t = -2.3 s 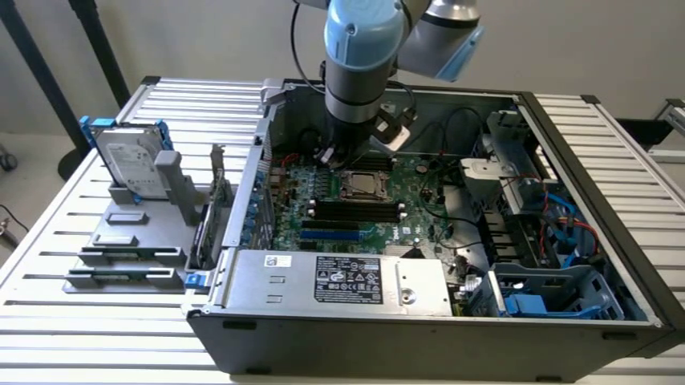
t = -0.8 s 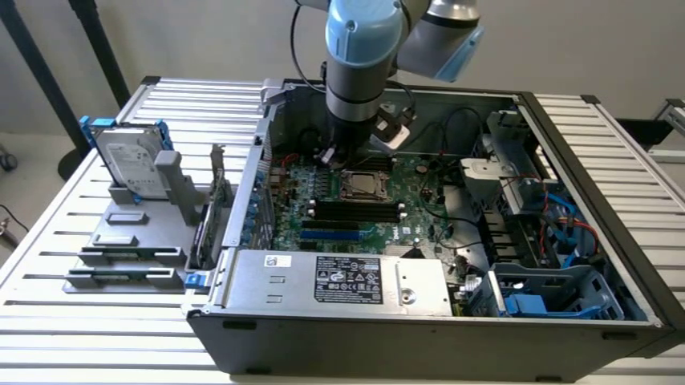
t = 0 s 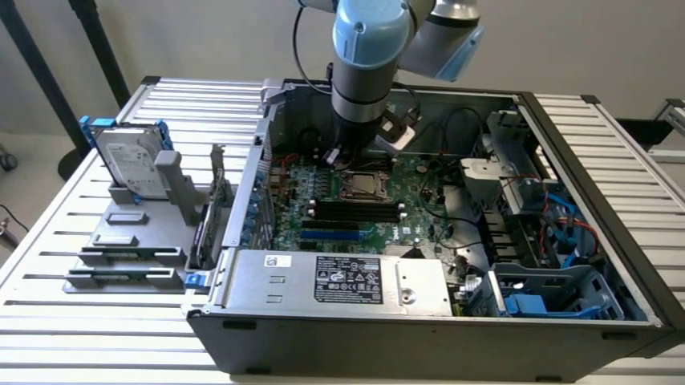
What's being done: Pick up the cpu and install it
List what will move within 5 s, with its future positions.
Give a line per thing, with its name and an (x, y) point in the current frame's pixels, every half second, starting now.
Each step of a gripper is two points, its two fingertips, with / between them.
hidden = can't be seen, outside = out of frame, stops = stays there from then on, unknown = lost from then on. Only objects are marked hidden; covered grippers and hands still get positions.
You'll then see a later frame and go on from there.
gripper: (349, 165)/(349, 165) (350, 165)/(350, 165) (350, 166)/(351, 166) (353, 166)/(353, 166) (356, 167)/(356, 167) (358, 167)/(359, 167) (362, 168)/(362, 167) (366, 168)/(366, 168) stops

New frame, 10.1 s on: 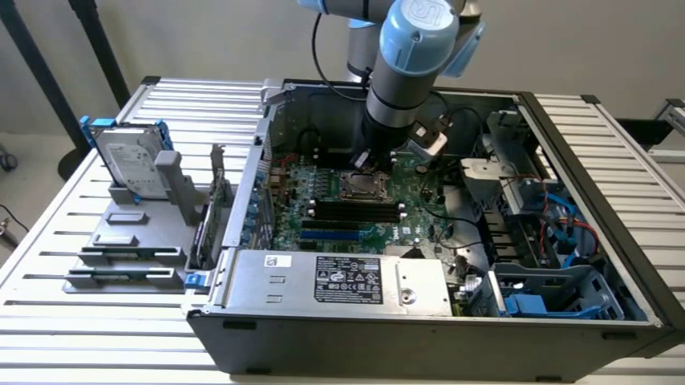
gripper: (371, 168)/(371, 168) (371, 168)/(371, 168) (371, 168)/(371, 167) (371, 165)/(371, 165) (368, 166)/(369, 166) (366, 168)/(366, 167) (364, 169)/(364, 169) (362, 170)/(362, 170) (360, 171)/(360, 171) stops

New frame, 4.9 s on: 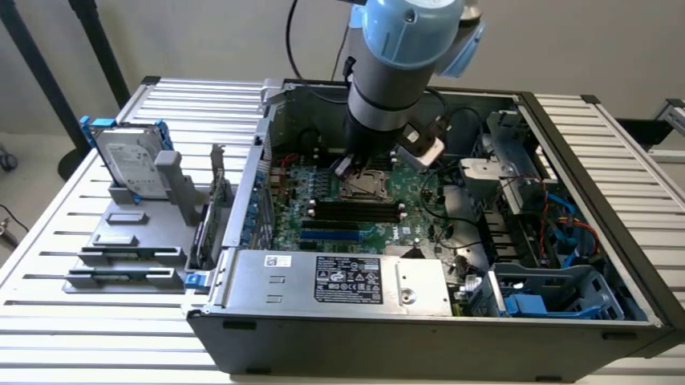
metal CPU socket lever: (341, 168) (341, 169) (340, 171) (340, 172) (339, 174) (339, 175) (339, 177) (338, 178) stops
gripper: (356, 174)/(356, 173) (353, 176)/(354, 176) (350, 178)/(350, 178) (346, 179)/(346, 179) (346, 180)/(346, 180) (344, 183)/(345, 182) (341, 185)/(341, 185) (340, 187)/(340, 187) stops

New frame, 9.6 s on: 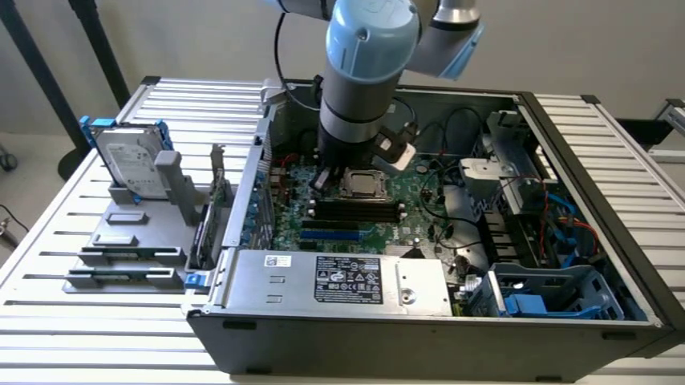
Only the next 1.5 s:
gripper: (335, 183)/(335, 183) (335, 175)/(335, 175) (334, 171)/(334, 170) (333, 170)/(333, 169)

